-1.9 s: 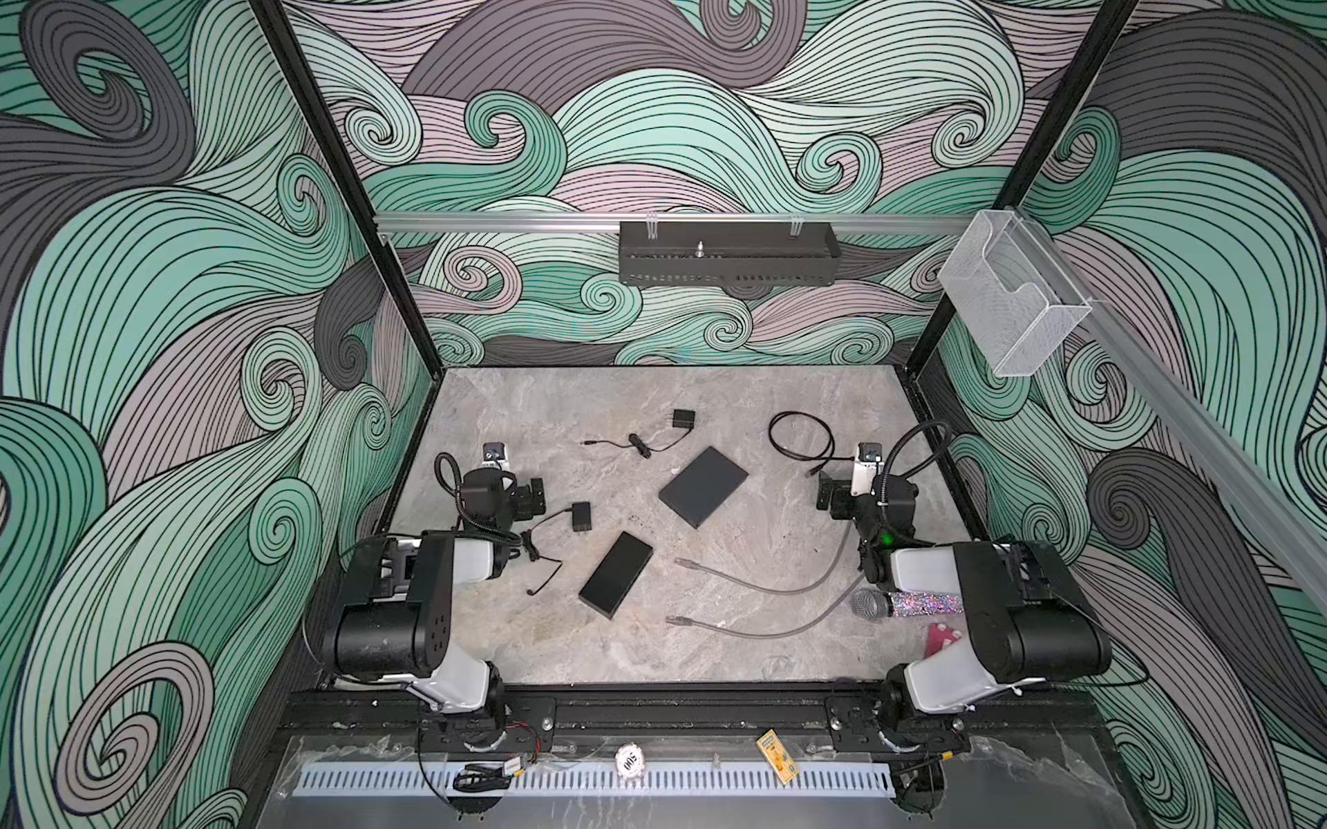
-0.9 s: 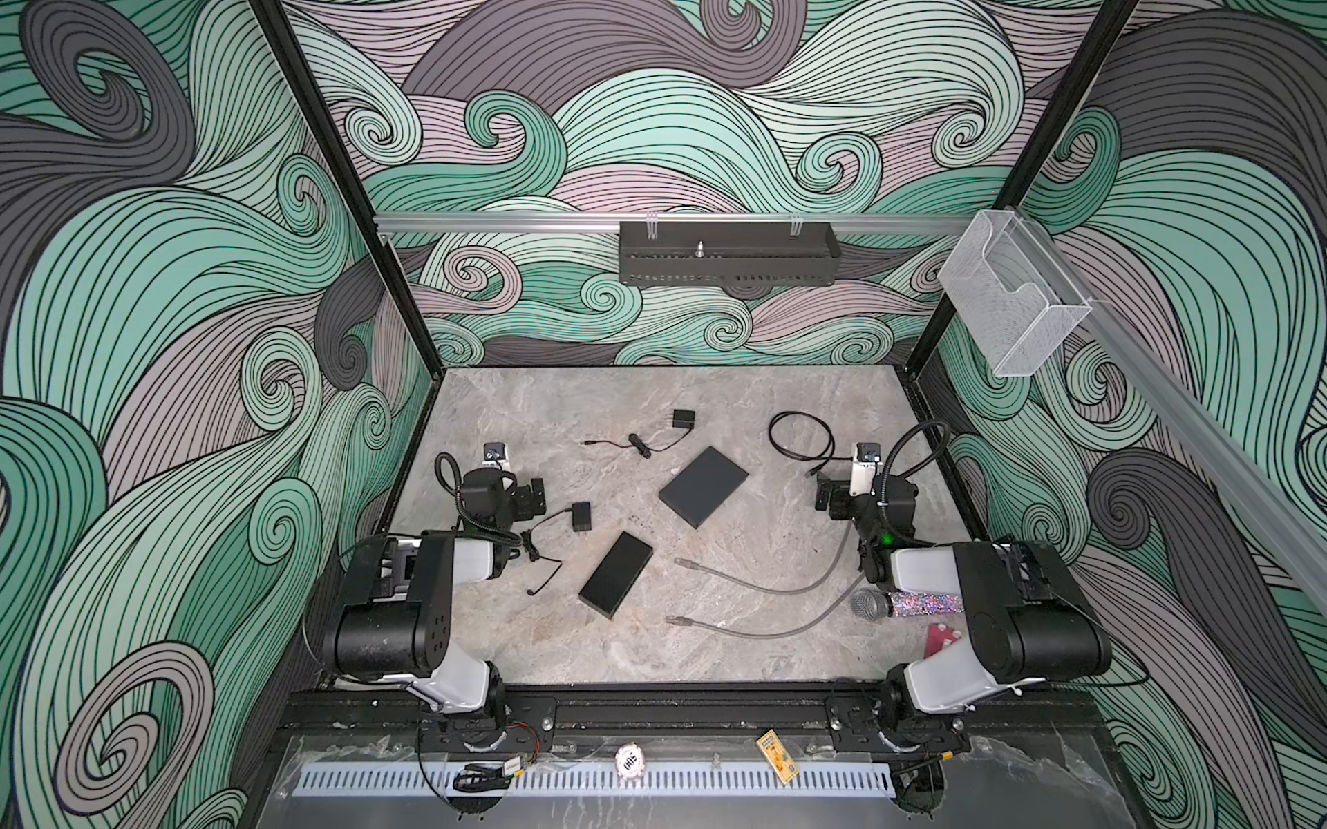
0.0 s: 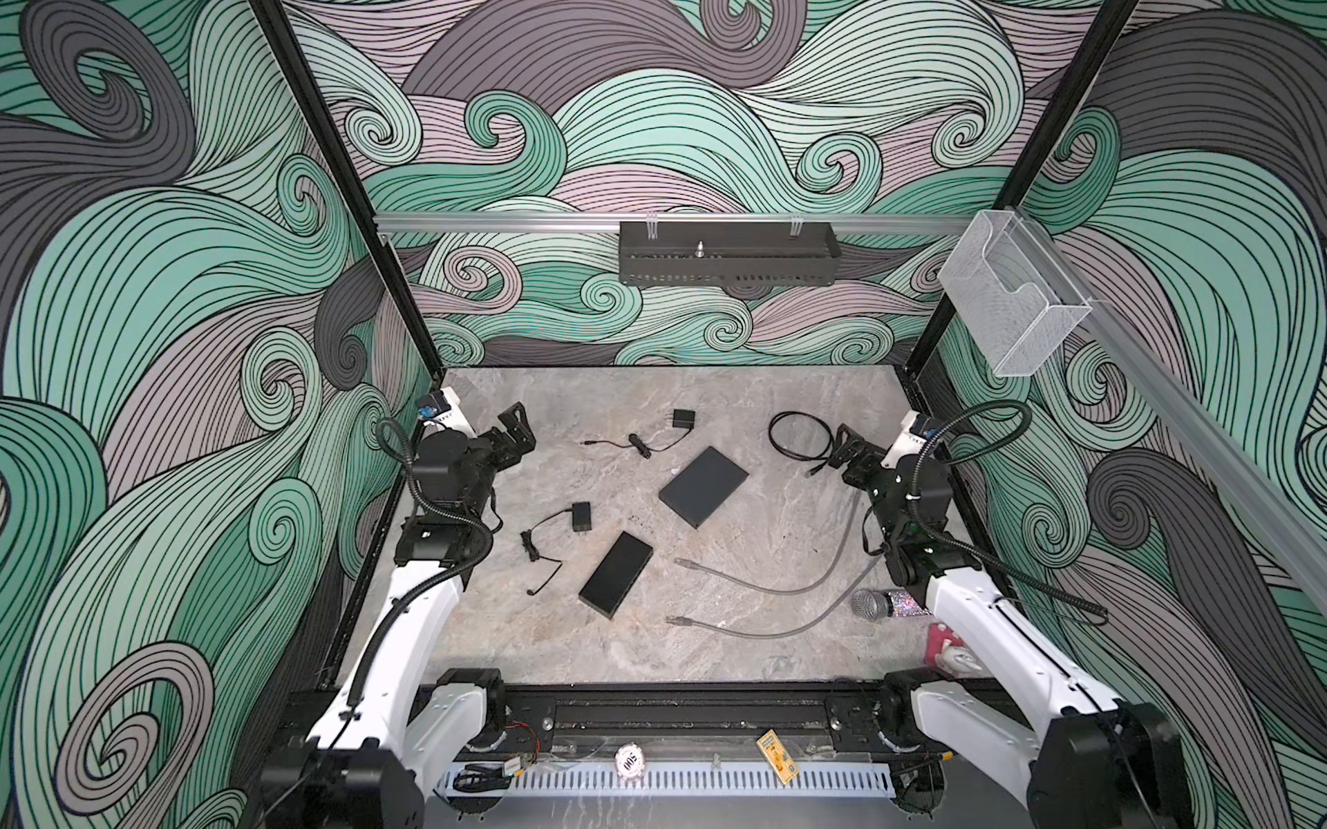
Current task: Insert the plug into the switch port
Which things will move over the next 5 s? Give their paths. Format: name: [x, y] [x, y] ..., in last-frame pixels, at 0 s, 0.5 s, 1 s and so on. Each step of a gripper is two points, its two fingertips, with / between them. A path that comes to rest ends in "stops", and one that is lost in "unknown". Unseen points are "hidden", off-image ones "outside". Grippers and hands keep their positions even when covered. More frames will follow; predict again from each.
black power adapter with cord and plug: [554, 541] [554, 541] [554, 541] [554, 541] [554, 541] [554, 541] [554, 541] [554, 541] [554, 541] [570, 532] [586, 523]
robot's left gripper: [472, 429]/[518, 406] [493, 487]/[528, 453] [520, 525]/[547, 497] [524, 516]/[549, 486] [528, 502]/[559, 467] [530, 518]/[560, 487] [526, 574]/[554, 531] [519, 536]/[549, 509] [527, 547]/[557, 526] [526, 546]/[558, 527] [533, 555]/[564, 536]
robot's right gripper: [840, 427]/[887, 447] [781, 467]/[827, 475] [707, 541]/[748, 525] [716, 521]/[758, 510] [719, 512]/[756, 514] [721, 511]/[757, 512] [658, 588]/[688, 577] [570, 598]/[604, 600] [533, 573]/[557, 582] [533, 571]/[543, 576] [590, 535]/[591, 535]

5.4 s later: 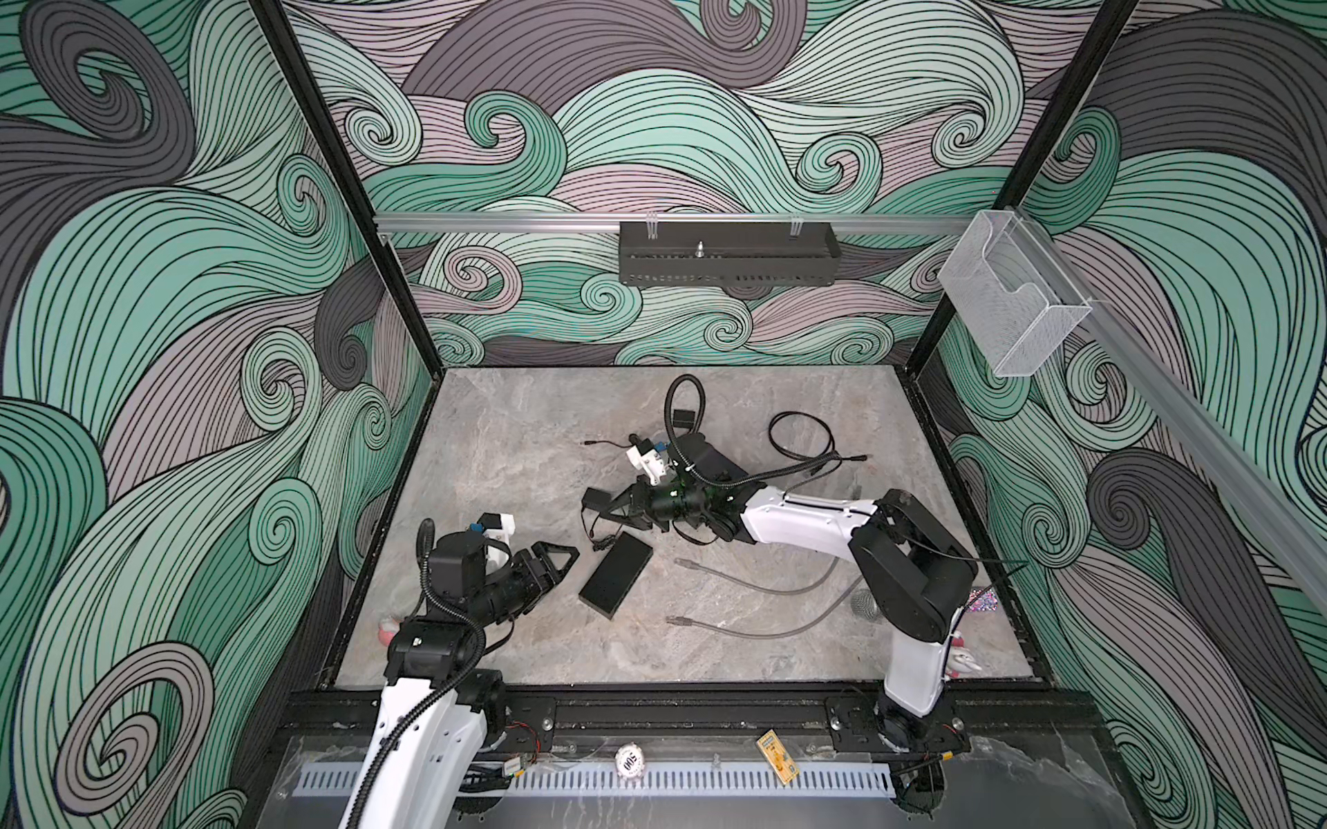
black power adapter with cord and plug: [599, 516] [624, 525] [649, 534] [665, 542] [668, 548] [668, 549] [673, 558] [673, 569] [670, 577] stops
robot's left gripper: [557, 572]/[577, 552] [571, 541]/[587, 524] [609, 540]/[626, 543] [657, 568]/[676, 599] [673, 575]/[686, 607] [678, 585]/[683, 600] [682, 590]/[682, 592] [679, 608]/[679, 609] [683, 639]/[683, 641] stops
robot's right gripper: [601, 513]/[602, 513] [612, 510]/[613, 510] [671, 517]/[671, 517] [700, 554]/[700, 554] [702, 563]/[703, 564] [697, 559]/[697, 559] [698, 561]/[700, 566] [751, 576]/[763, 559] [747, 643]/[747, 620] [721, 636]/[720, 622] [712, 645]/[711, 630]

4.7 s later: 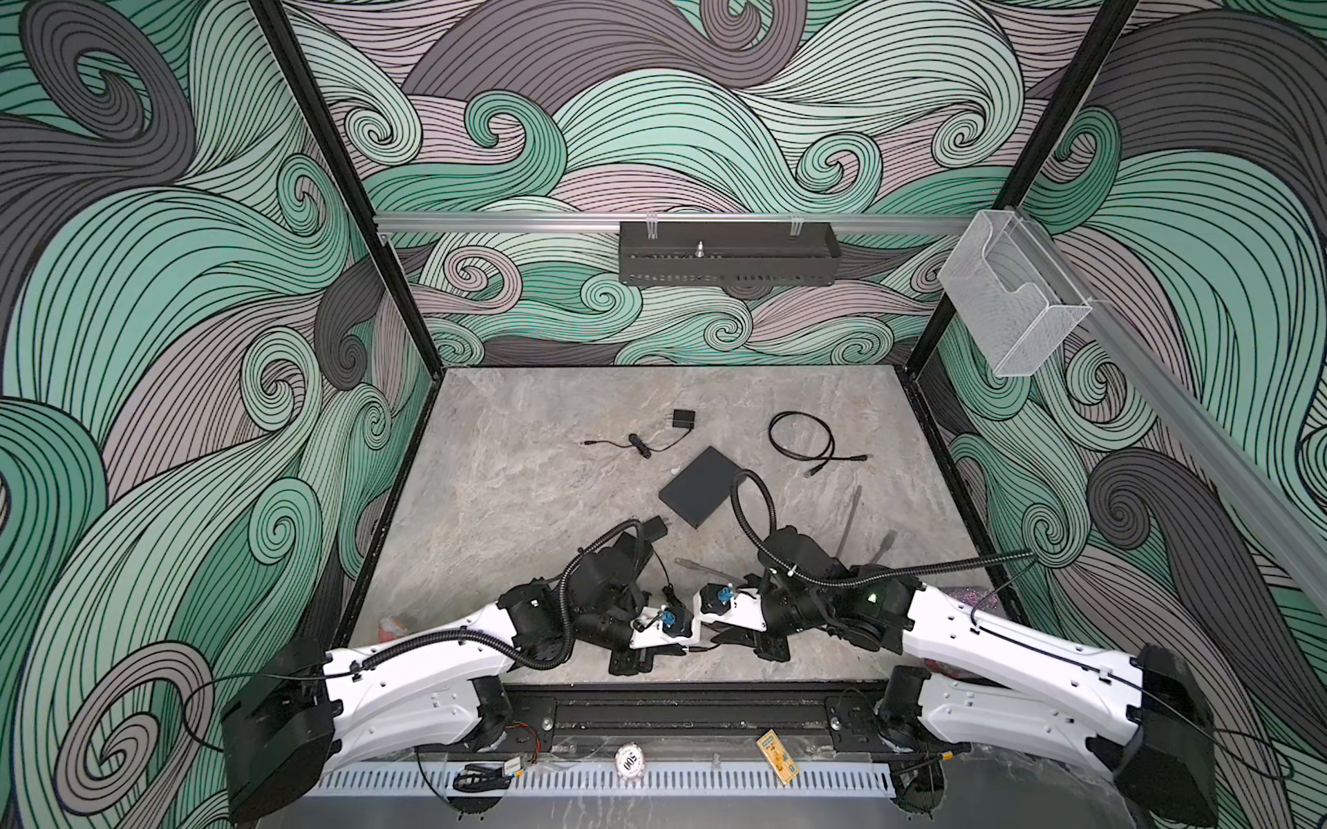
black power adapter with cord and plug: [670, 580] [670, 580] [670, 580] [670, 580] [670, 580] [671, 577] [685, 548] stops
robot's left gripper: [684, 651]/[683, 652] [686, 646]/[686, 648] [686, 646]/[686, 648] [686, 646]/[686, 648] [686, 646]/[686, 648] [668, 570]/[687, 626] [562, 541]/[606, 538] [579, 549]/[626, 552] [594, 563]/[636, 576] [603, 574]/[632, 585] [619, 535]/[645, 557]
robot's right gripper: [713, 642]/[712, 628] [709, 646]/[708, 631] [706, 653]/[705, 639] [704, 655]/[704, 641] [704, 654]/[704, 646] [708, 637]/[708, 636] [717, 498]/[718, 497] [748, 502]/[749, 501] [749, 516]/[750, 515] stops

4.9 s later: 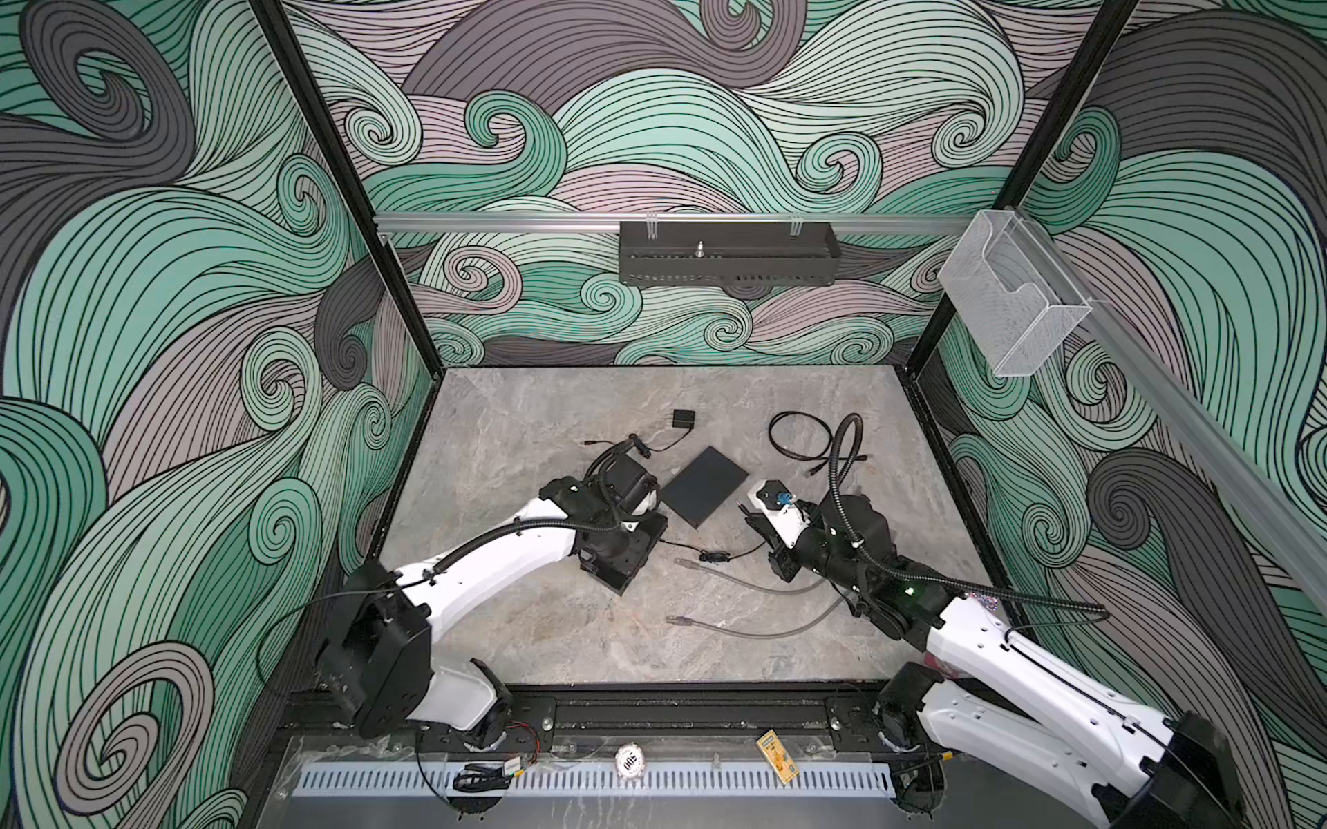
small black network switch: [620, 555] [612, 591] stops
robot's left gripper: [612, 544]/[641, 561] [604, 570]/[606, 607] [601, 590]/[591, 626] [610, 570]/[602, 603] [616, 504]/[625, 561] [565, 526]/[605, 531] [554, 562]/[586, 553] [566, 566]/[589, 559] stops
robot's right gripper: [748, 519]/[749, 518] [736, 532]/[737, 530] [711, 555]/[712, 554] [715, 552]/[715, 551] [711, 559]/[711, 558] [690, 616]/[690, 615] [675, 611]/[675, 610] stops

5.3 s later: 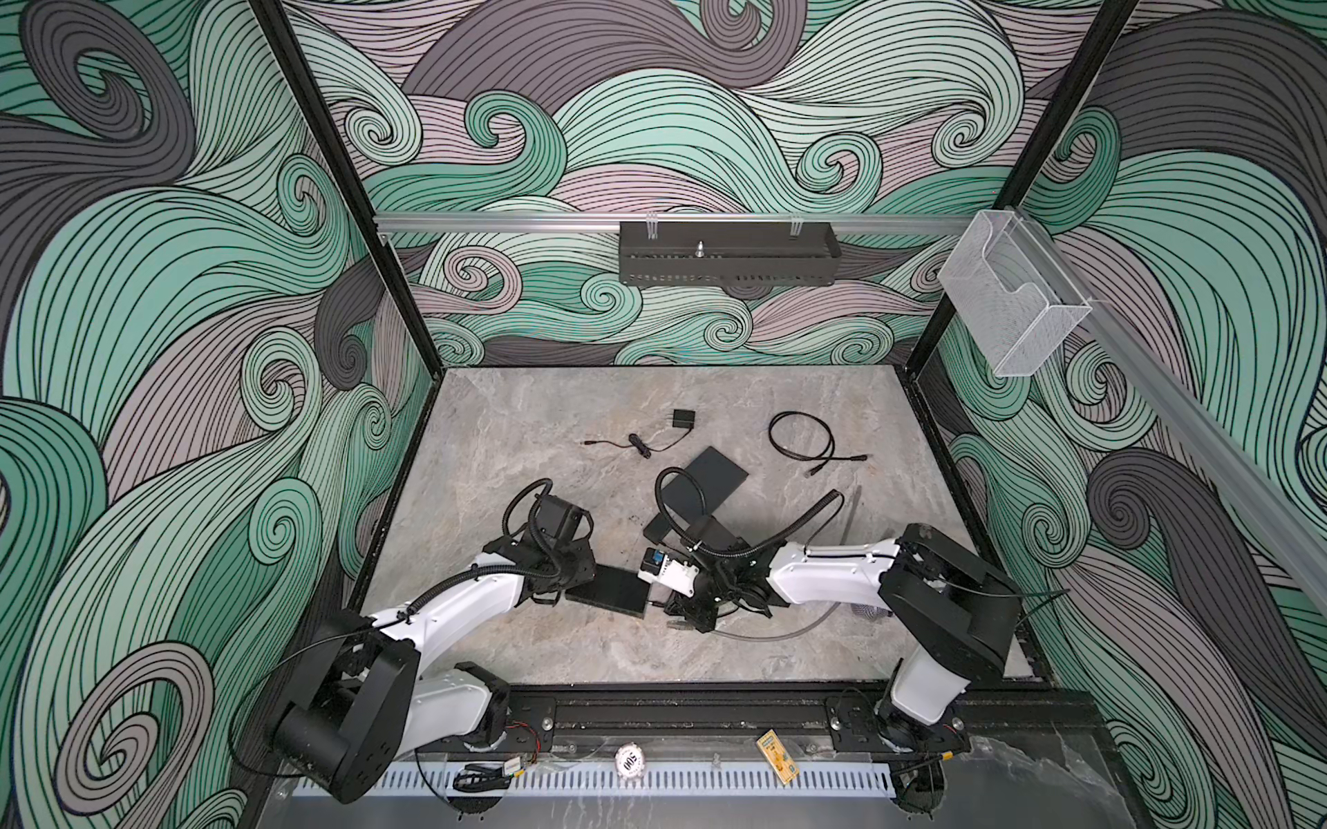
black power adapter with cord and plug: [690, 566] [690, 566] [690, 566] [690, 566] [690, 566] [690, 566] [690, 566] [690, 566] [677, 556] [642, 541] [611, 540]
gray ethernet cable: [790, 576] [790, 576] [790, 576] [790, 576] [790, 576] [790, 576] [790, 576] [790, 576] [778, 567] [750, 551] [731, 547]
robot's left gripper: [573, 572]/[594, 565] [574, 571]/[594, 564] [575, 571]/[595, 564] [577, 569]/[595, 562] [578, 567]/[595, 561] [577, 565]/[596, 559] [564, 578]/[591, 572] [563, 580]/[593, 573] [567, 569]/[596, 560] [535, 559]/[566, 554] [533, 567]/[568, 561]
robot's right gripper: [667, 612]/[667, 611] [667, 611]/[667, 609] [667, 608]/[667, 607] [664, 607]/[665, 606] [663, 605]/[663, 604] [663, 604]/[663, 603] [670, 601]/[678, 578] [684, 547]/[701, 529] [647, 547]/[664, 530] [573, 518]/[587, 504] [605, 527]/[626, 505]

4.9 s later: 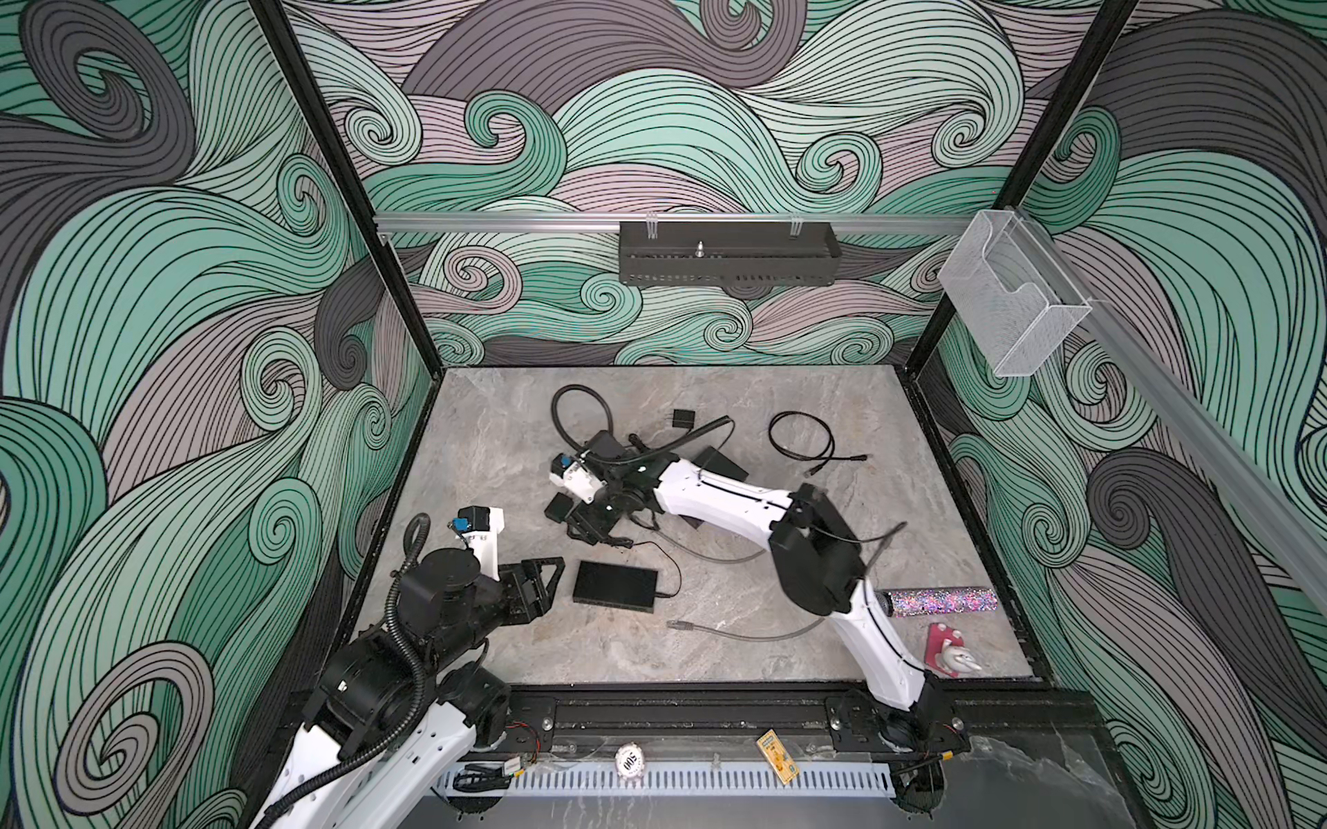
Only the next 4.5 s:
robot's left gripper: [529, 567]/[564, 561] [561, 593]/[593, 582] [576, 580]/[607, 571] [576, 590]/[605, 581] [570, 607]/[597, 595] [575, 620]/[599, 606] [573, 625]/[598, 611] [576, 625]/[600, 612] [588, 606]/[618, 591] [599, 554]/[631, 560]
robot's right gripper: [573, 532]/[593, 509] [674, 581]/[704, 571] [642, 572]/[667, 572] [631, 573]/[655, 578] [607, 548]/[630, 552] [580, 537]/[603, 538] [604, 546]/[630, 540] [702, 588]/[728, 572] [727, 609]/[745, 587] [715, 632]/[729, 606]

